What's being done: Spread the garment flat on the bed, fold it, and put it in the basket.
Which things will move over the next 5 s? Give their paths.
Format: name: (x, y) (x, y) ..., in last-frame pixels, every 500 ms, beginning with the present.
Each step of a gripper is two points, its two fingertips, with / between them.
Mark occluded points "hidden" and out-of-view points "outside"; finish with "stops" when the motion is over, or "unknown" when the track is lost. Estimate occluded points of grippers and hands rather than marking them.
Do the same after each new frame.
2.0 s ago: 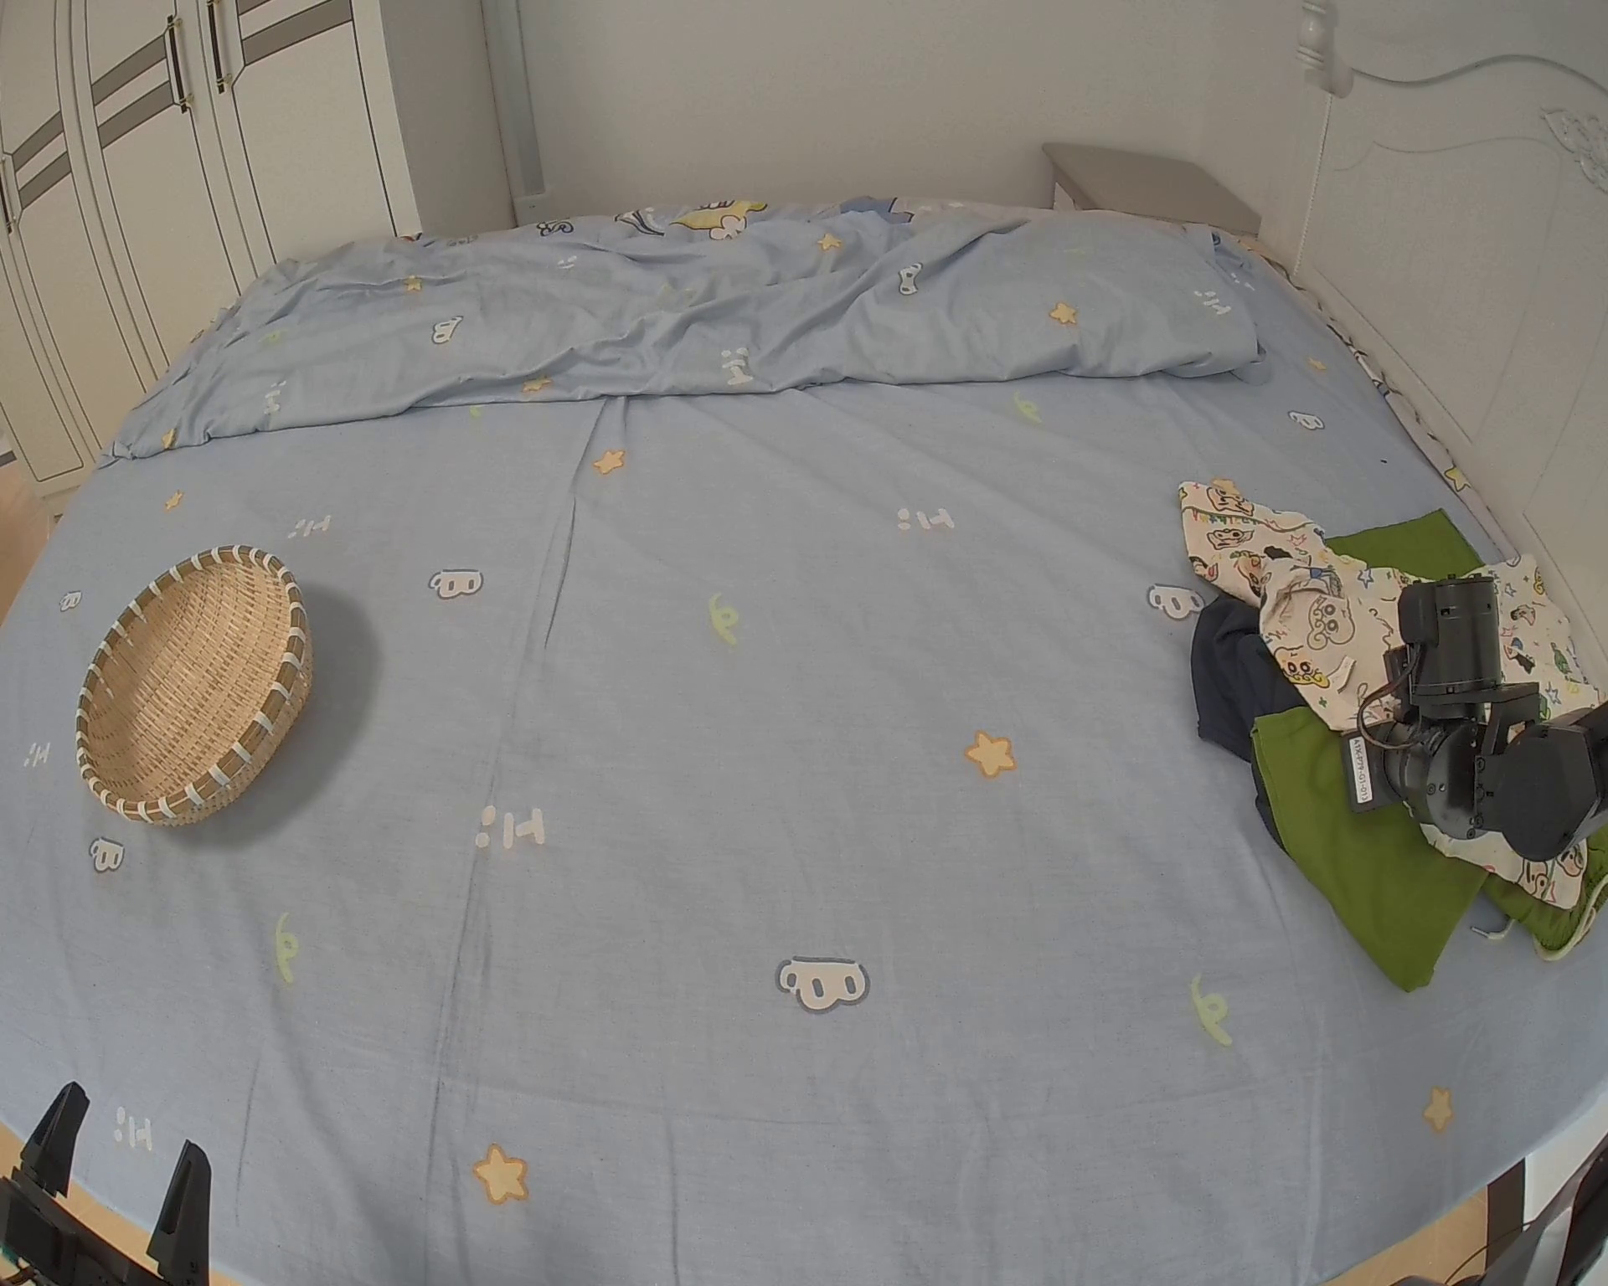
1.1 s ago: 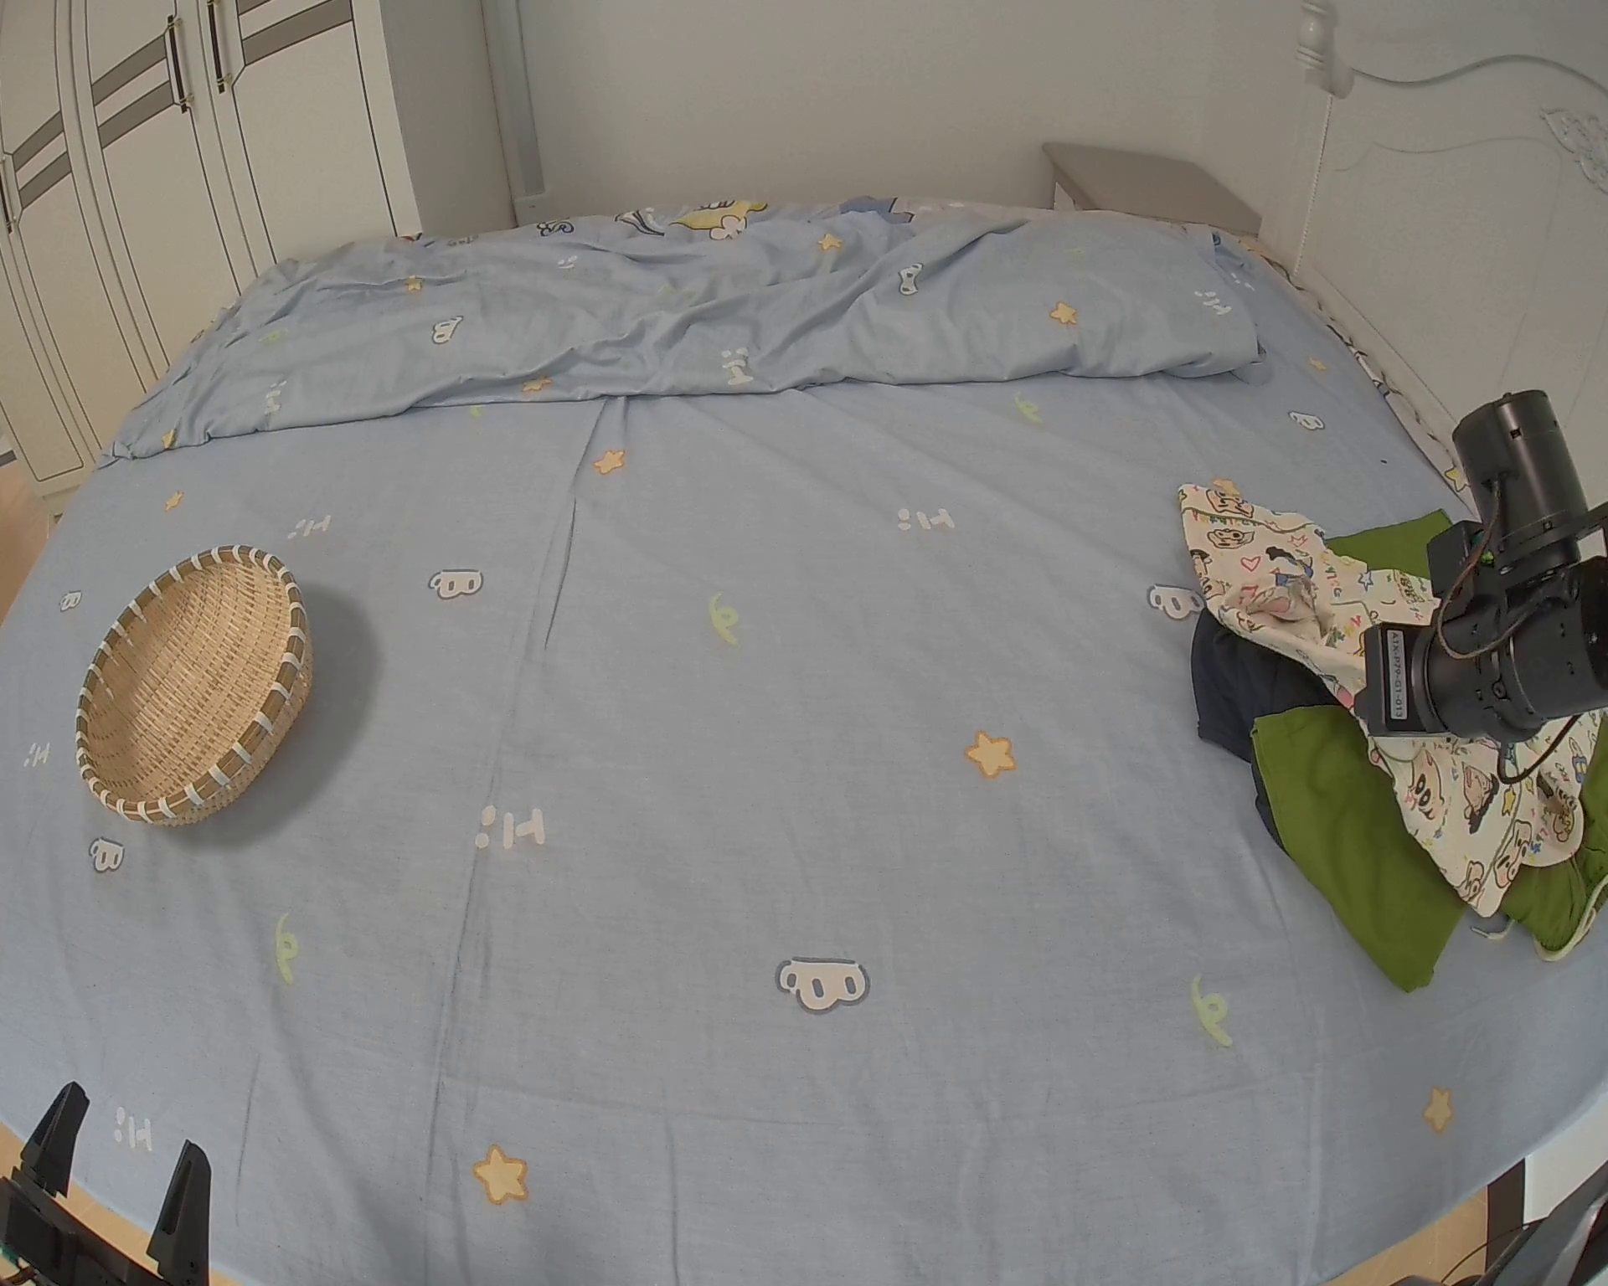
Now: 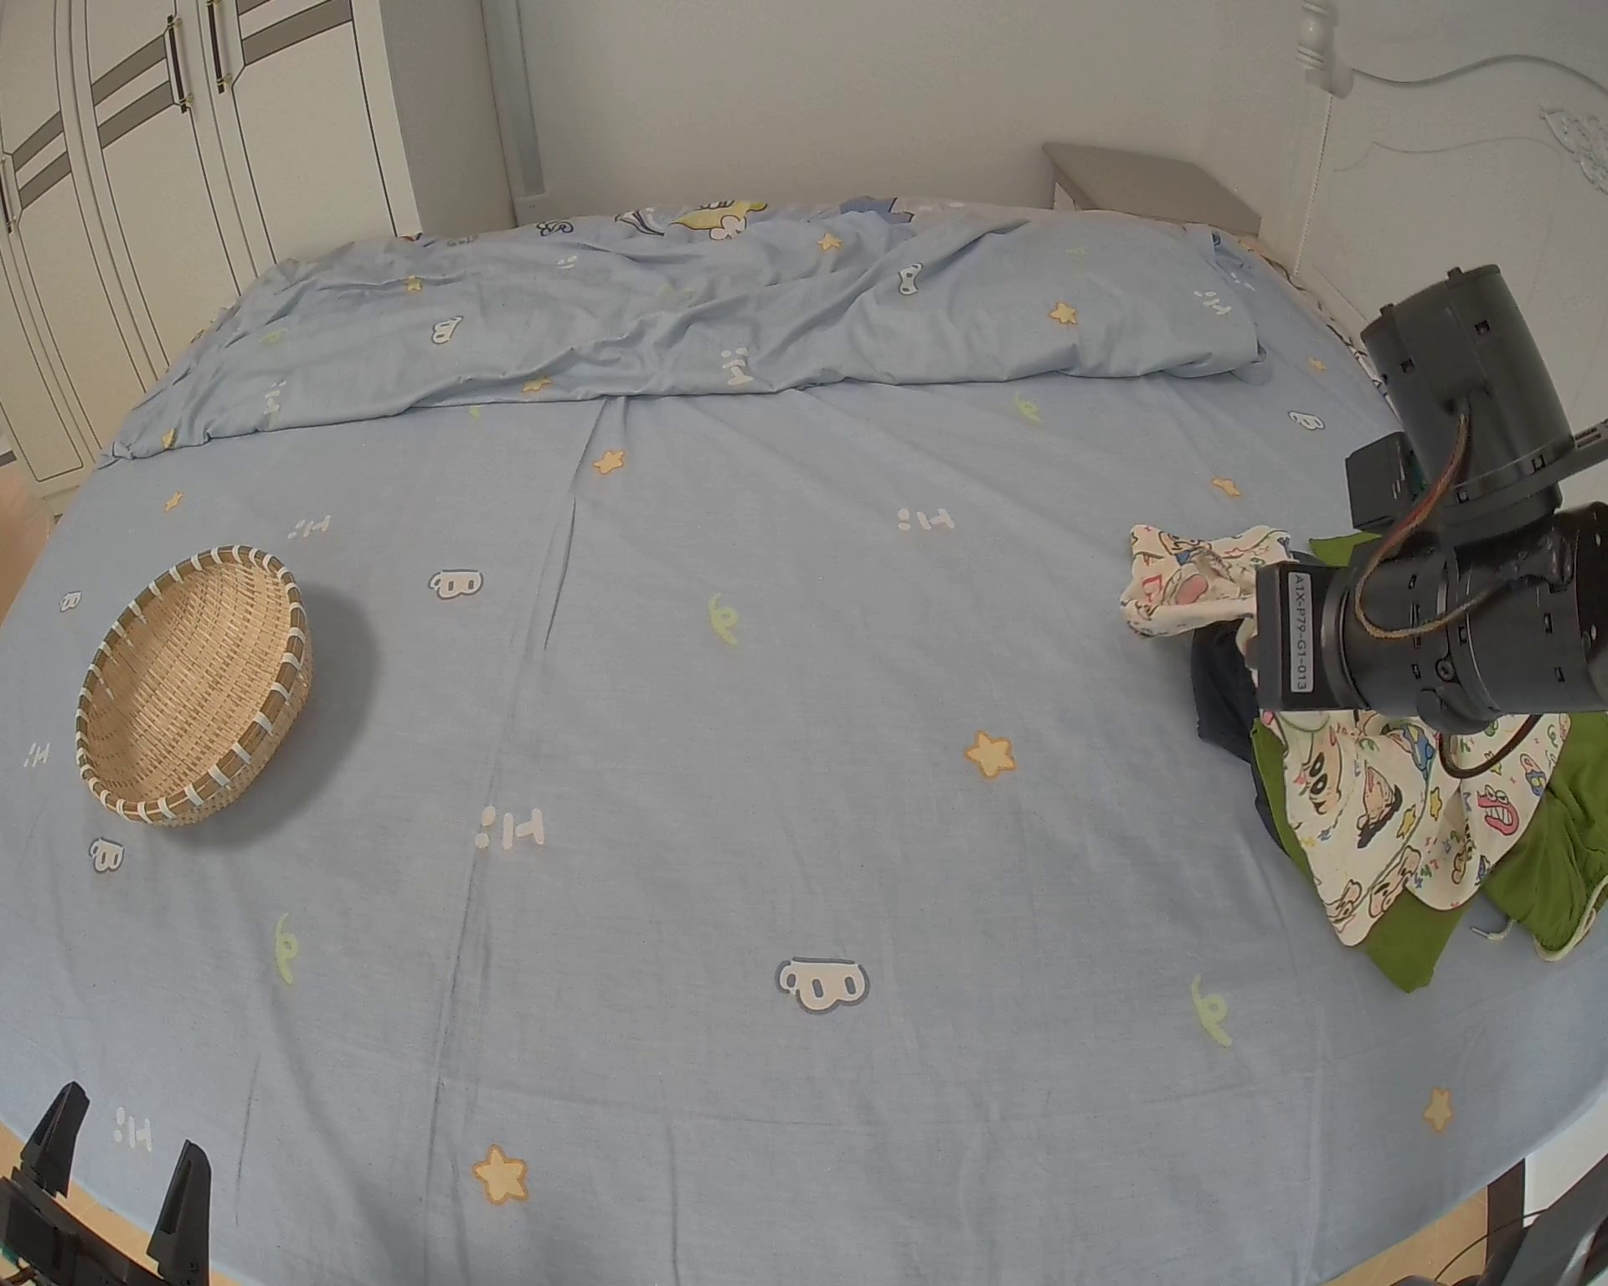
cream cartoon-print pajama shirt: (1359, 706) (1231, 784) (1084, 821) (1030, 830) (1005, 831) stops
robot's left gripper: (74, 1079)/(187, 1140) (74, 1079)/(187, 1140) (74, 1079)/(187, 1140) (74, 1079)/(187, 1140) (74, 1079)/(187, 1140) (76, 1077)/(195, 1148) (7, 1007)/(71, 1075) (158, 818)/(135, 801) (557, 974)/(628, 974) (675, 1111)/(759, 1114) (685, 1069)/(780, 1049)
robot's right gripper: (1243, 651)/(1258, 651) (1026, 692)/(1043, 692) (723, 685)/(745, 684) (543, 854)/(768, 811) (816, 808)/(1014, 787) (1121, 728)/(1244, 754) (1302, 688)/(1386, 728) (1280, 693)/(1374, 726) (1281, 722)/(1378, 745) (1285, 725)/(1383, 747) (1289, 709)/(1386, 735)

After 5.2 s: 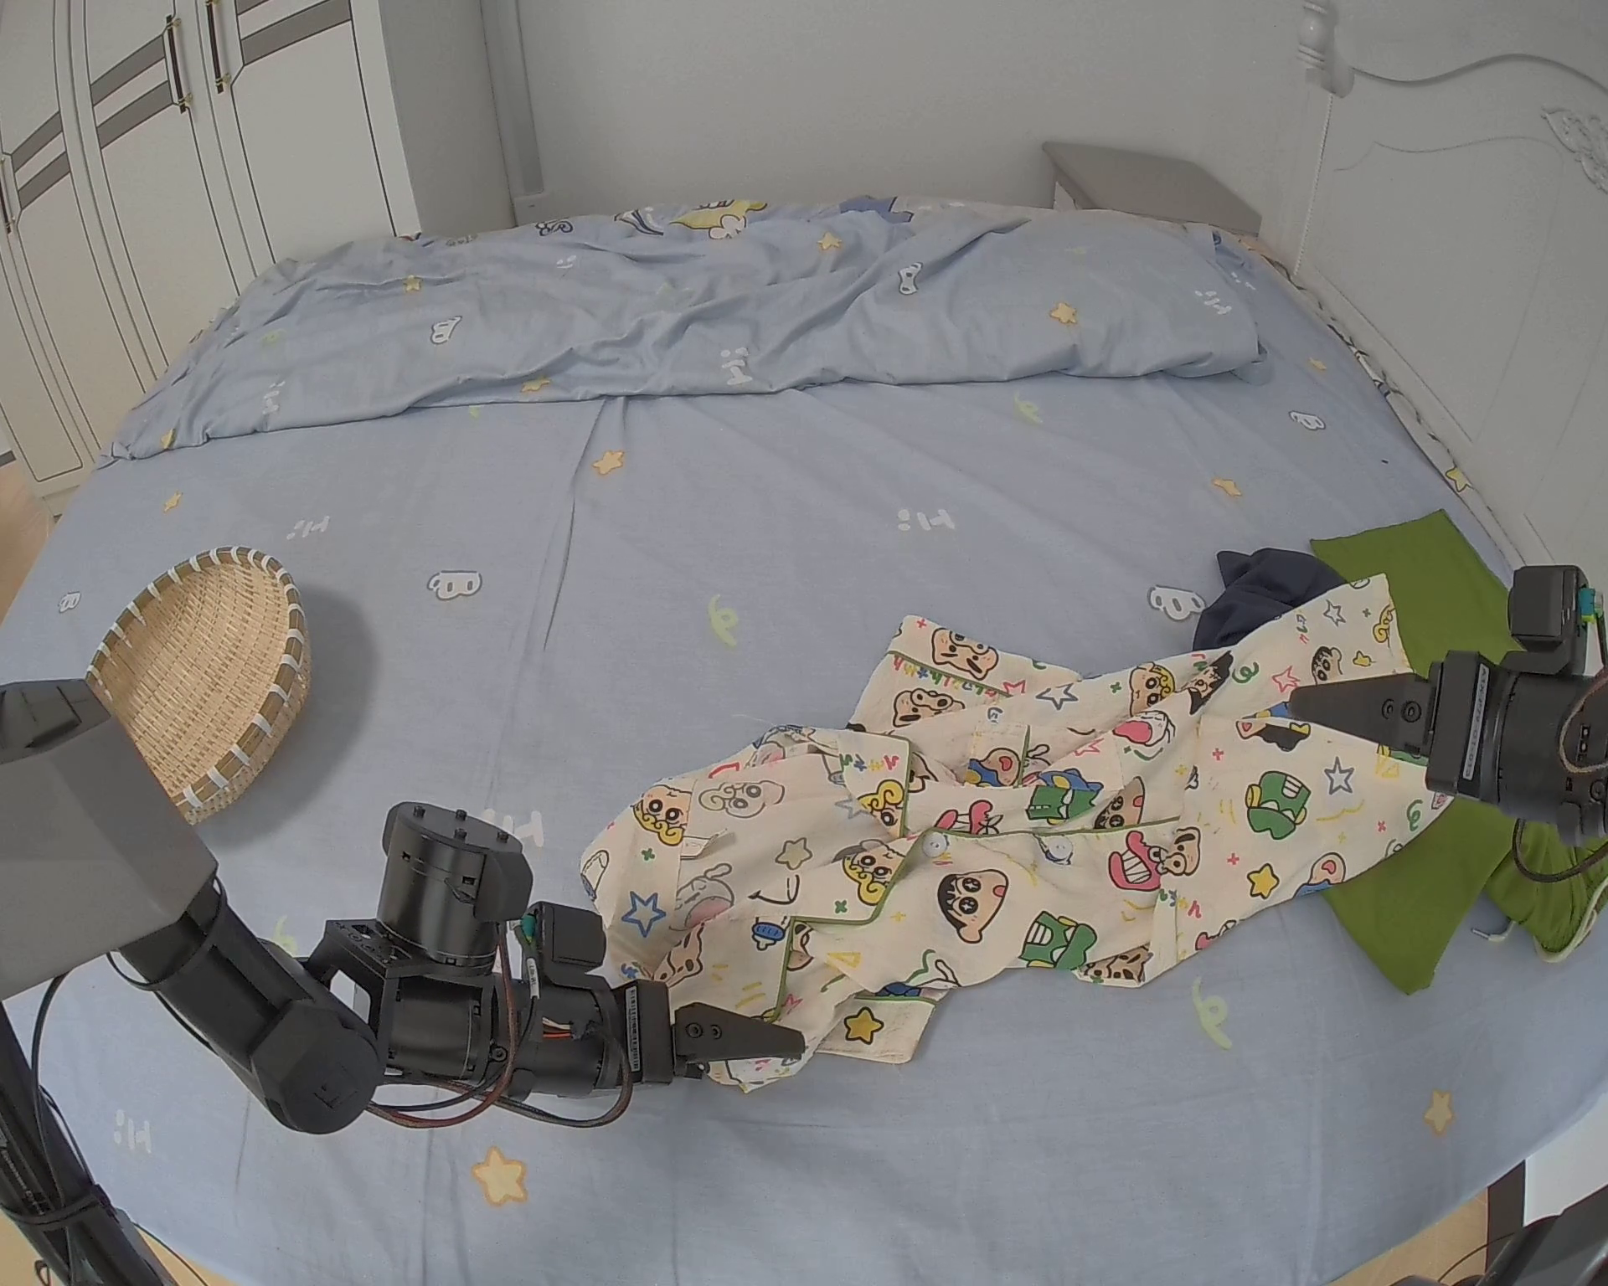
cream cartoon-print pajama shirt: (1005, 831) (1005, 831) (990, 829) (920, 836) (887, 849) (867, 857) stops
robot's left gripper: (693, 1053)/(788, 1032) (731, 1014)/(737, 1012) (604, 969)/(610, 965) (400, 893)/(402, 887) (334, 923)/(337, 918) (369, 933)/(371, 929) (372, 935)/(374, 931) (371, 934)/(374, 930) (370, 933)/(373, 929) (371, 934)/(373, 929) (379, 945)/(381, 940)
robot's right gripper: (1290, 703)/(1386, 730) (1288, 705)/(1385, 732) (1280, 725)/(1375, 748) (1233, 833)/(1326, 835) (1114, 852)/(1223, 845) (967, 798)/(1086, 787) (915, 832)/(1040, 811) (963, 834)/(1006, 827) (976, 841)/(983, 840) (1071, 875)/(1079, 874) (1200, 1033)/(1207, 1032)

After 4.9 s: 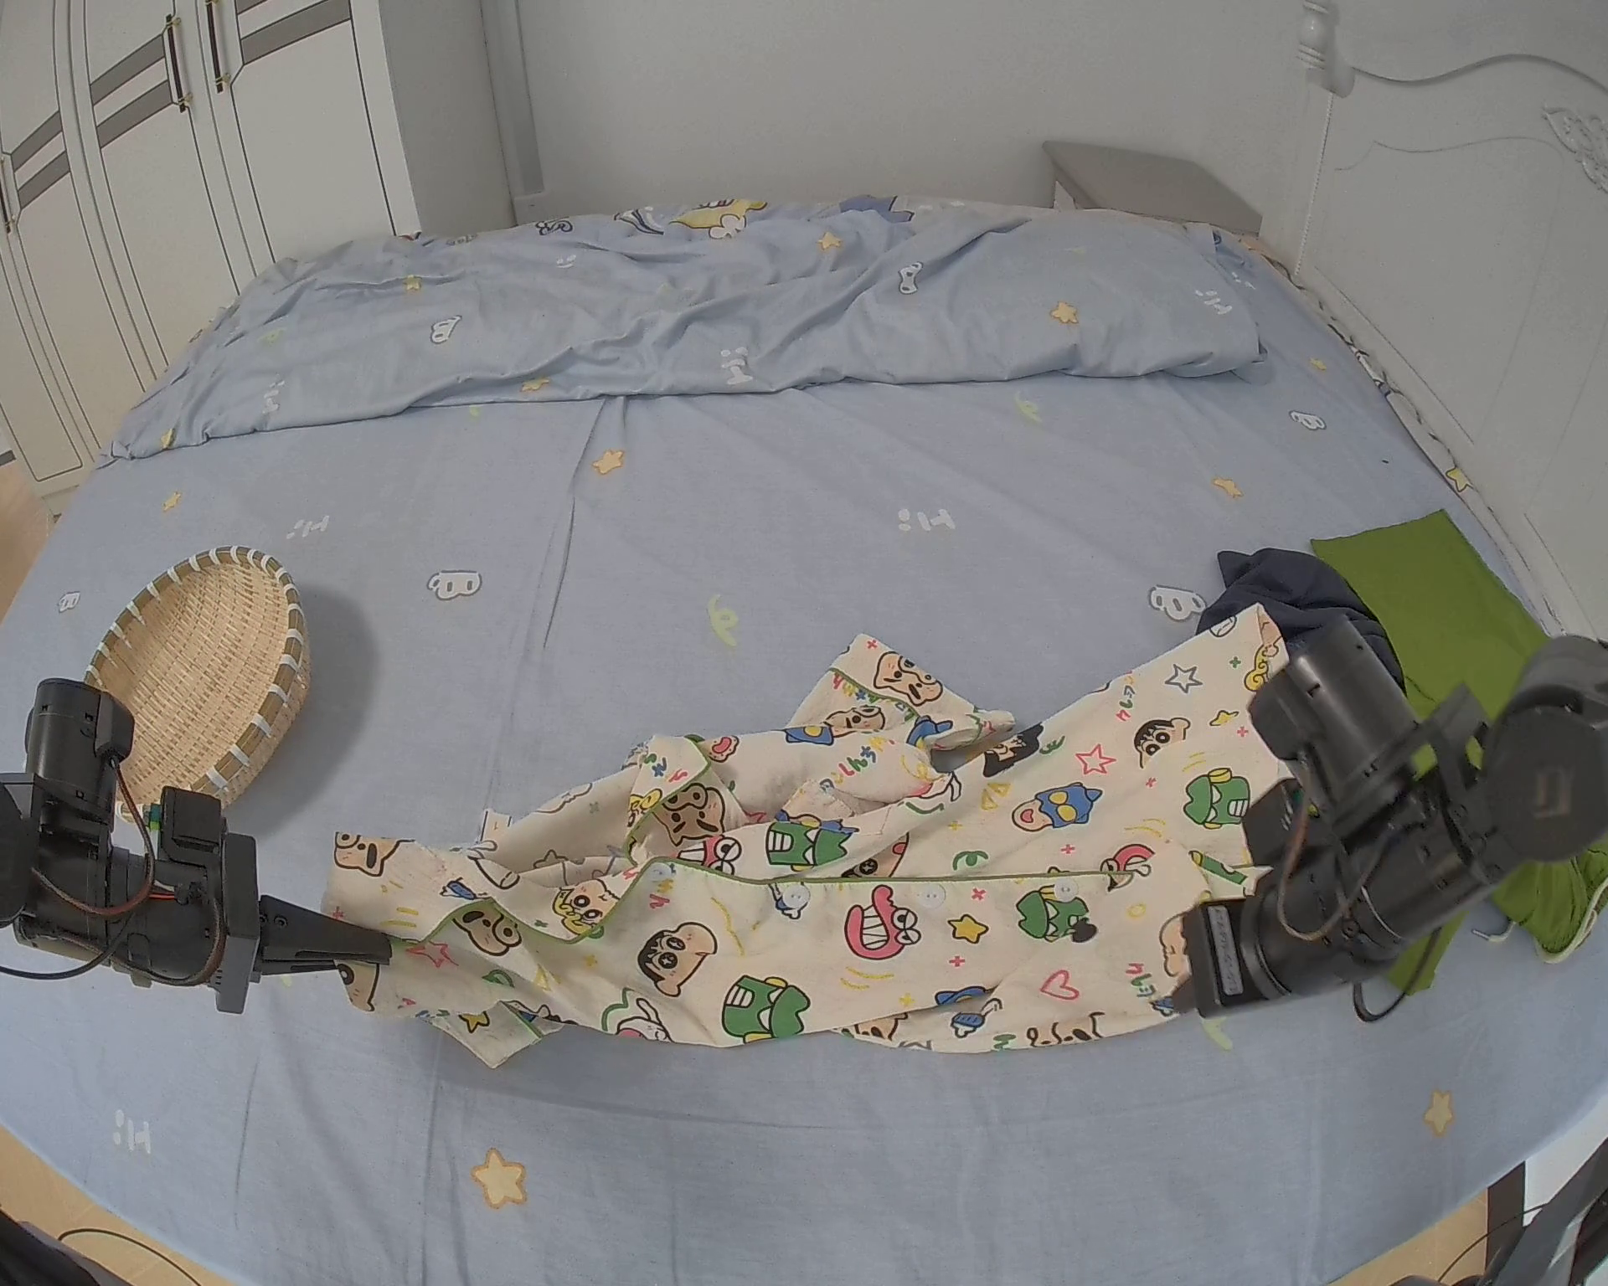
robot's left gripper: (376, 942)/(379, 937) (395, 964)/(398, 960) (396, 965)/(399, 961) (386, 918)/(389, 913) (380, 888)/(393, 866) (316, 879)/(352, 805) (398, 1051)/(426, 986) (443, 1098)/(480, 1032) (448, 1074)/(488, 1004) (351, 1000)/(381, 939) (300, 935)/(331, 883)
robot's right gripper: (1173, 1003)/(1181, 1002) (1268, 1128)/(1278, 1125) (1215, 1120)/(1304, 1100) (1212, 1053)/(1278, 1049) (1203, 1058)/(1270, 1053) (1205, 1060)/(1272, 1054) (1209, 1053)/(1274, 1047) (1217, 1048)/(1280, 1041) stops

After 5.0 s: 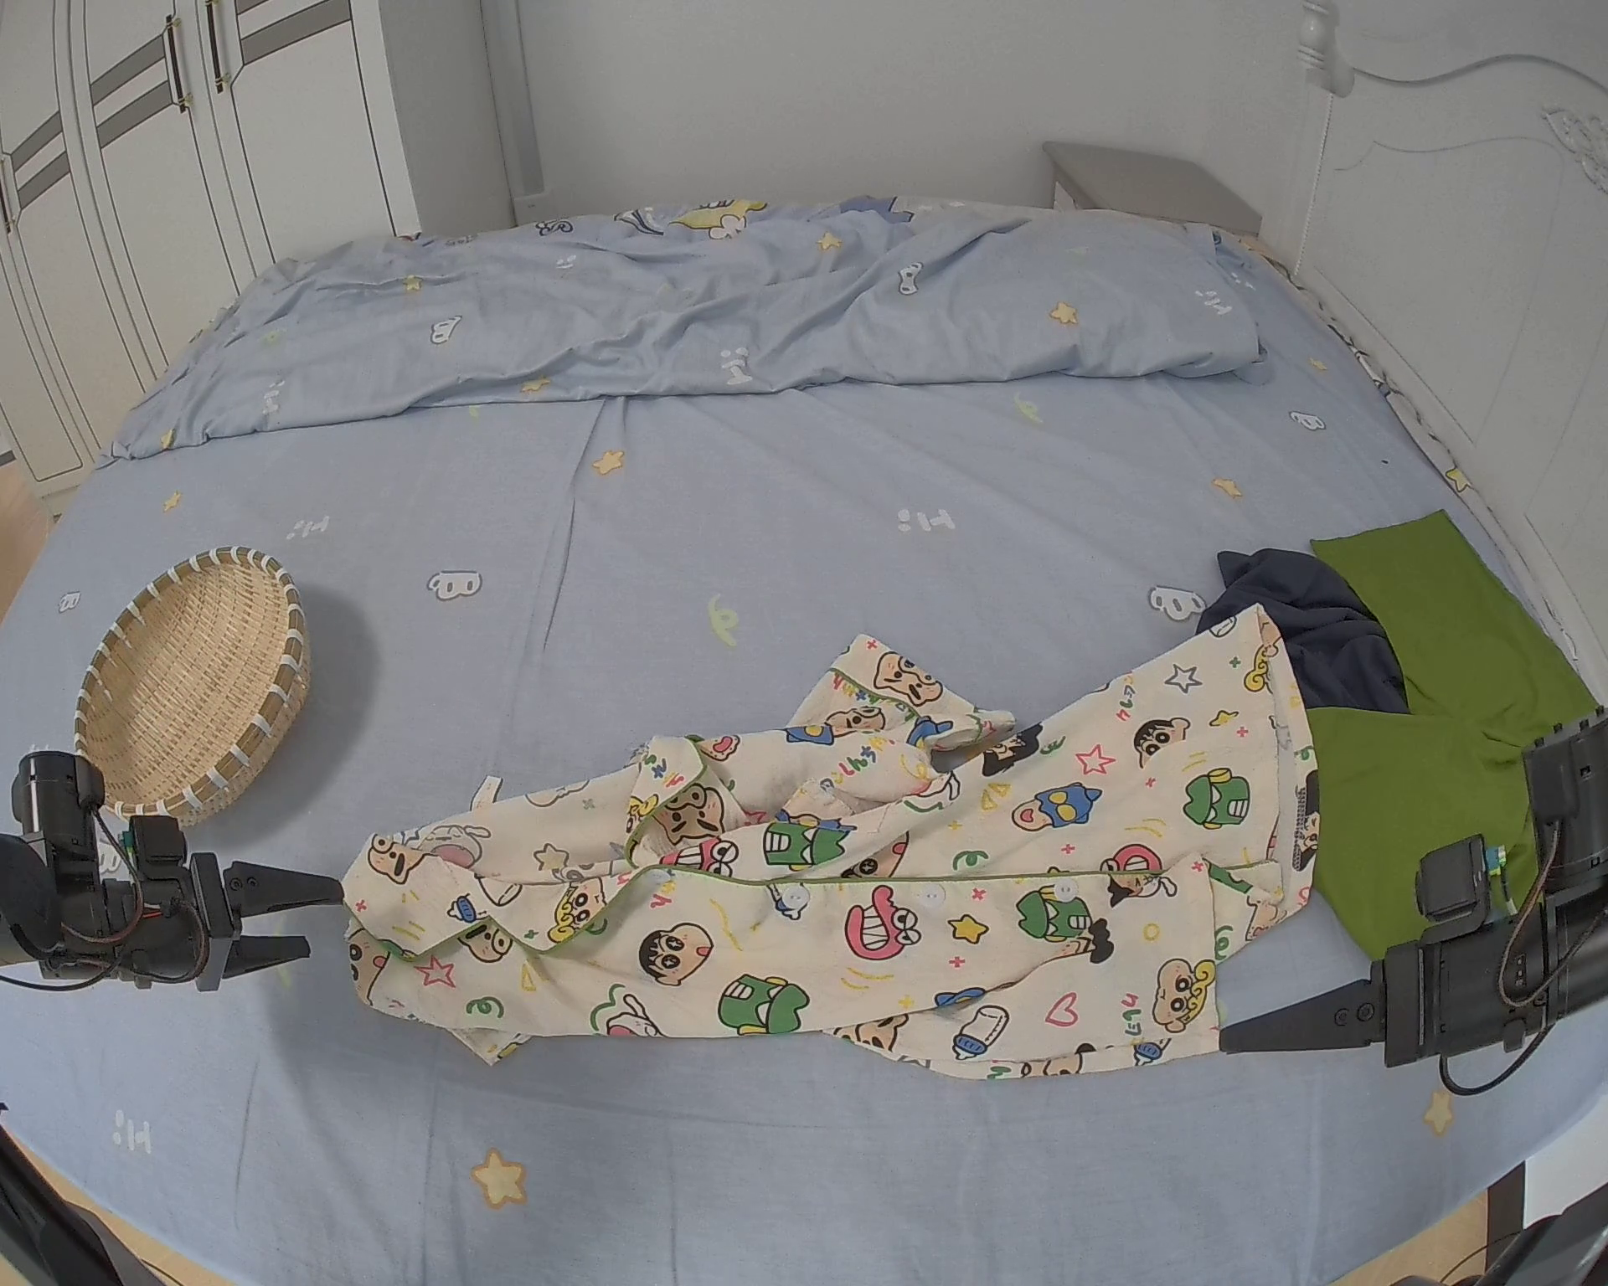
robot's left gripper: (300, 935)/(331, 883) (321, 958)/(350, 904) (336, 937)/(367, 892) (346, 926)/(378, 887) (350, 934)/(383, 896) (350, 934)/(383, 896) (350, 936)/(383, 899) (358, 940)/(392, 908) (435, 1019)/(472, 1024) (386, 932)/(408, 910) (389, 949)/(426, 962)
robot's right gripper: (1219, 1041)/(1281, 1034) (1245, 1022)/(1285, 1019) (1256, 1021)/(1293, 1019) (1192, 1052)/(1247, 1051) (1156, 1018)/(1212, 1027) (1141, 1020)/(1172, 1028) (1187, 987)/(1190, 989) (1309, 871)/(1311, 874) (1329, 850)/(1330, 853) (1319, 857)/(1320, 861) (1318, 858)/(1319, 861)

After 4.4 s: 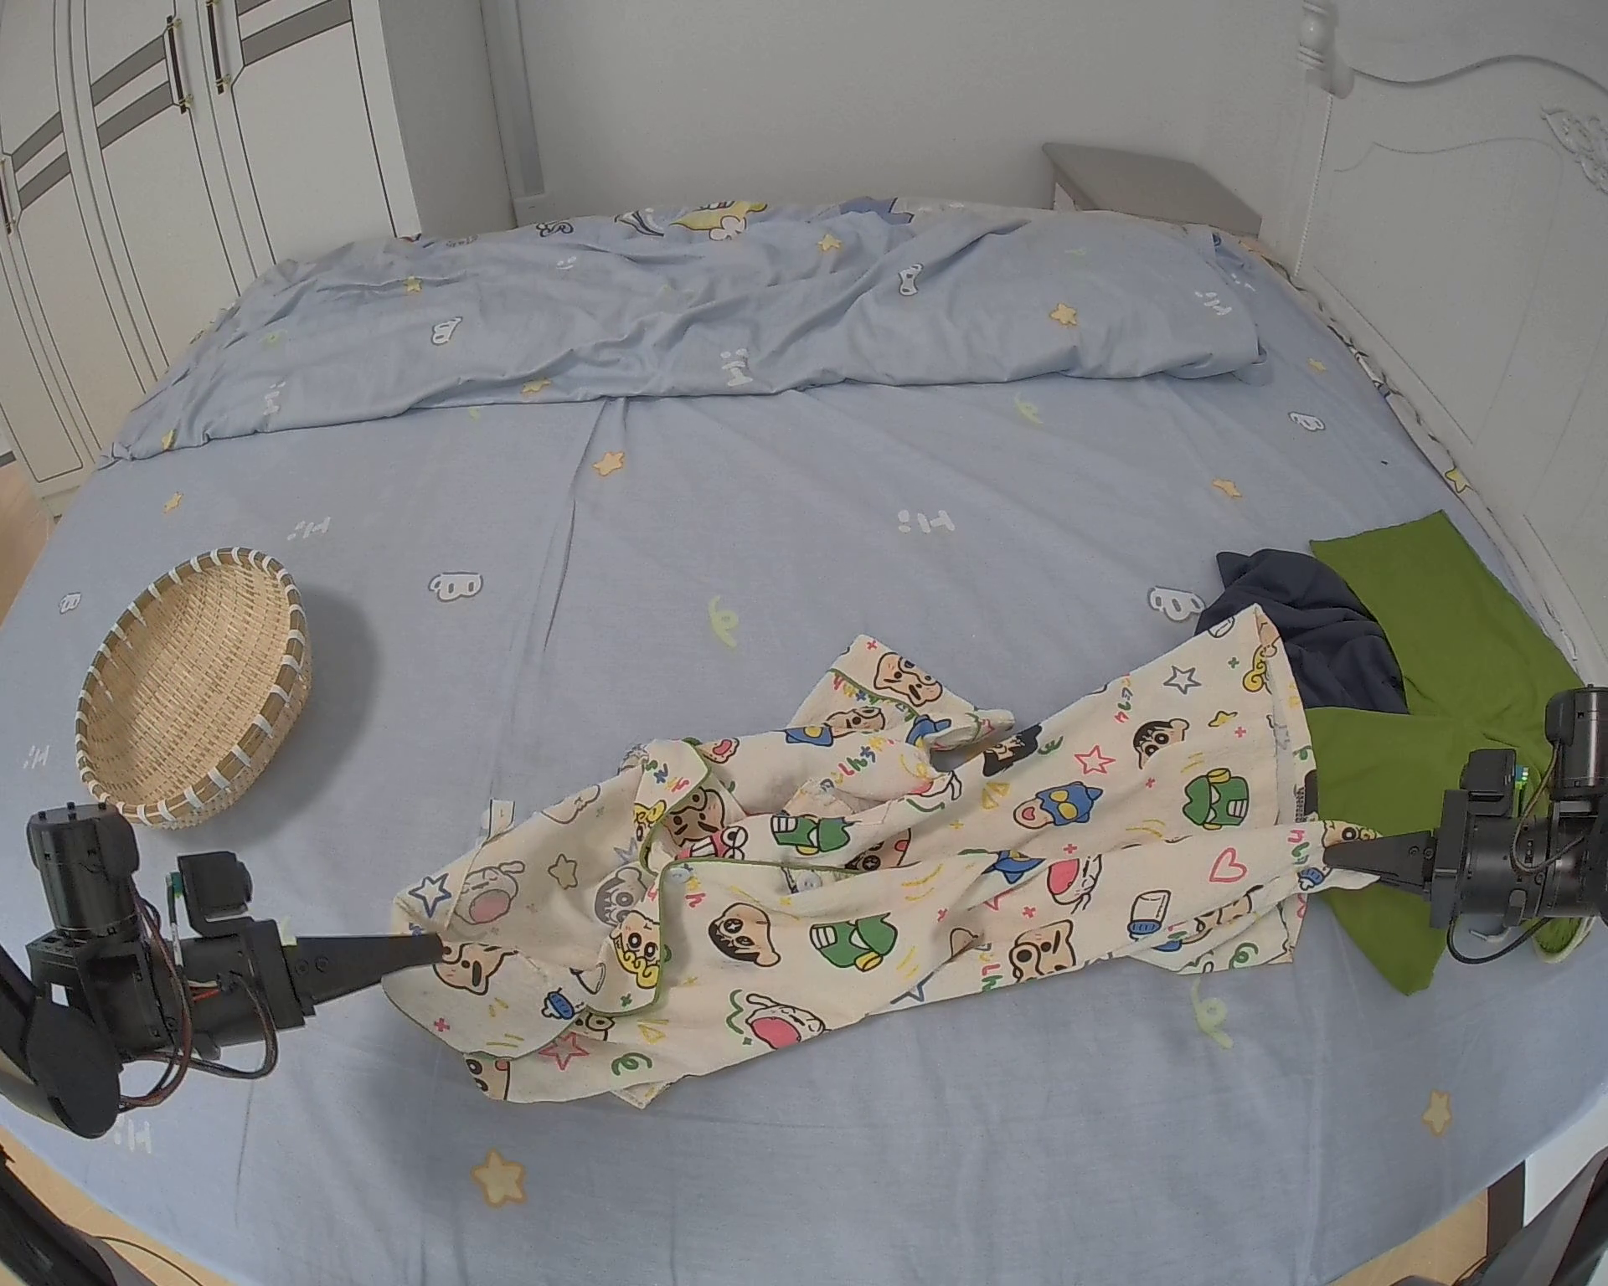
robot's left gripper: (401, 950)/(425, 935) (387, 942)/(418, 940) (387, 943)/(440, 977) (427, 948)/(464, 975) (449, 920)/(452, 922) (479, 790)/(482, 790) (496, 728)/(500, 727) (495, 733)/(498, 732) (468, 736)/(473, 732) (433, 759)/(476, 727) (340, 851)/(379, 814)

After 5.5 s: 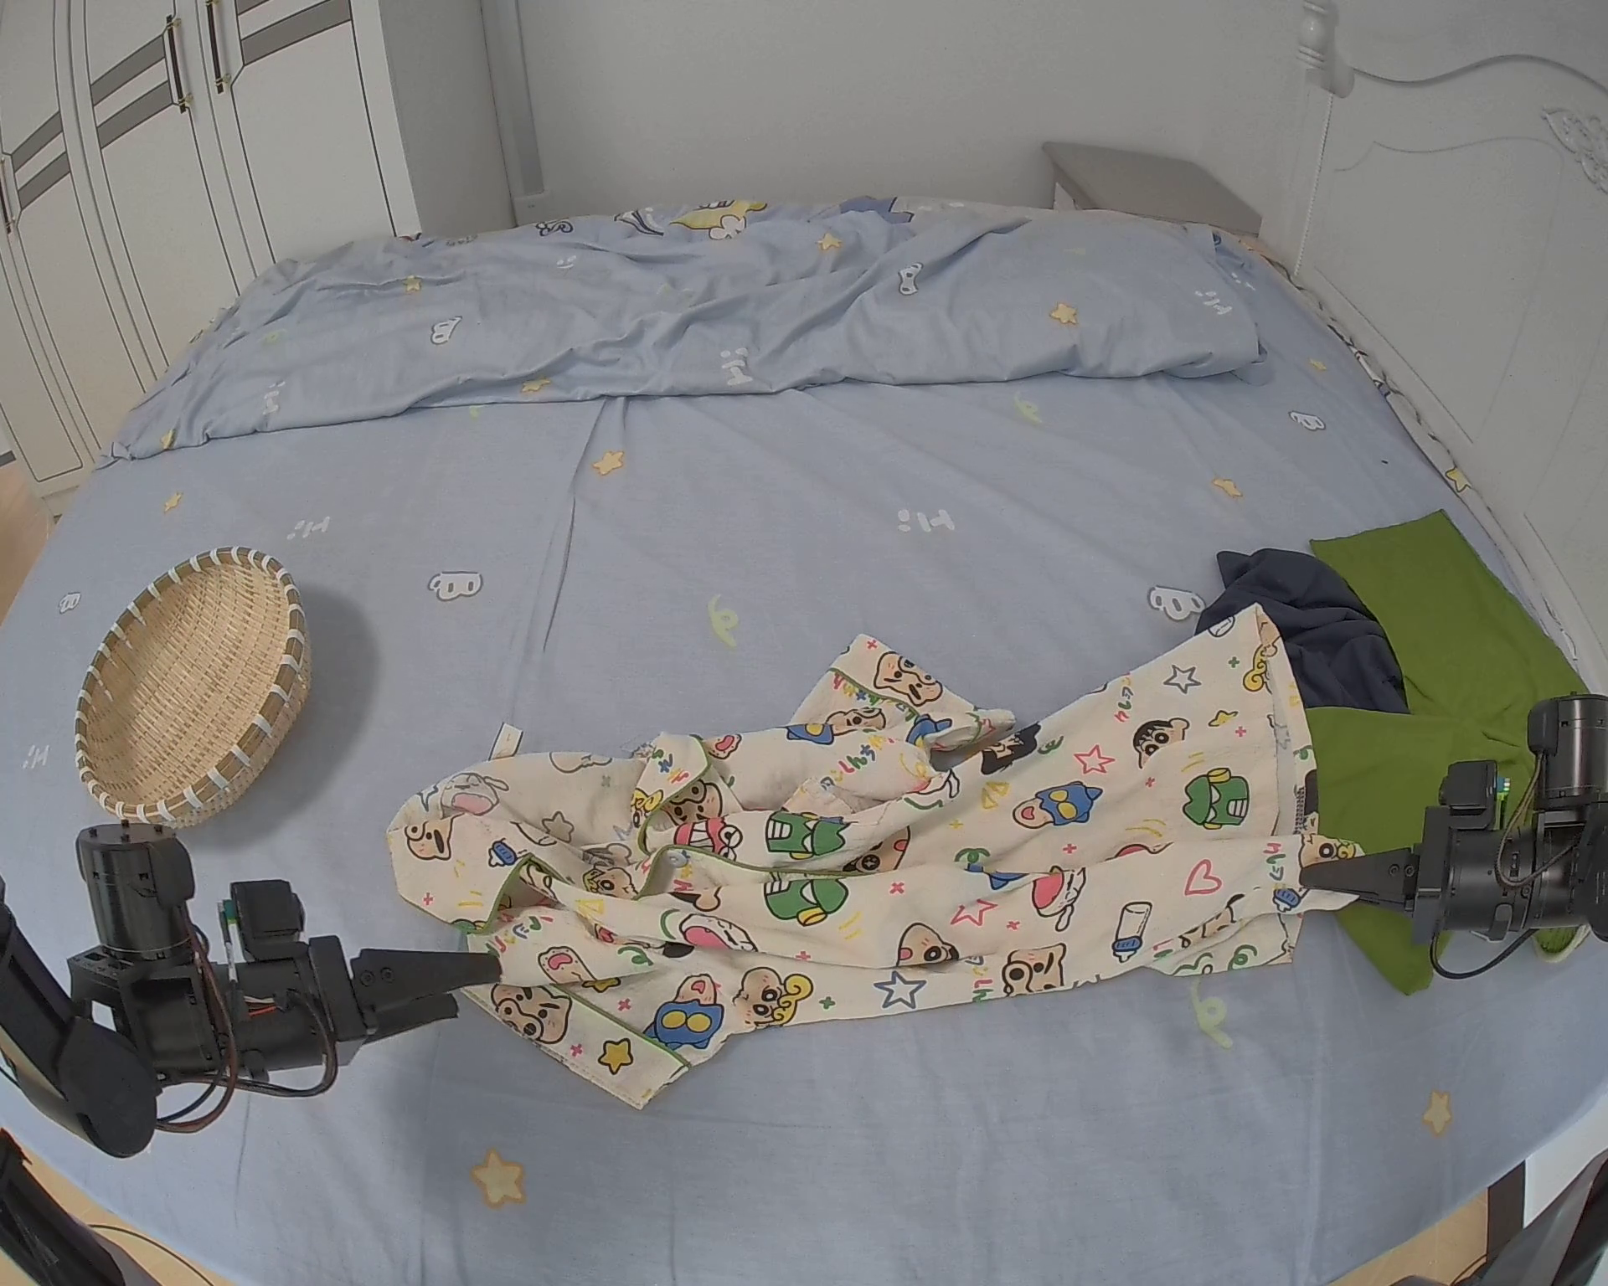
cream cartoon-print pajama shirt: (879, 856) (879, 856) (879, 856) (879, 856) (879, 856) (879, 859) (880, 891) (881, 924) (882, 942) (882, 950) (882, 959)
robot's left gripper: (448, 994)/(486, 958) (535, 1027)/(601, 981) (551, 1080)/(622, 1039) (552, 1071)/(630, 1019) (573, 1051)/(650, 997) (604, 1041)/(609, 1037) (572, 1119)/(578, 1116) (611, 1240)/(617, 1239) outside stops
robot's right gripper: (1297, 876)/(1298, 880) (1296, 877)/(1298, 881) (1296, 880)/(1297, 883) (1291, 885)/(1292, 888) (1291, 885)/(1292, 888) (1291, 885)/(1292, 888) (1290, 895)/(1291, 898) (1299, 1002)/(1300, 1006) (1309, 1080)/(1311, 1083) (1303, 1111)/(1308, 1118) (1302, 1067)/(1338, 1124)

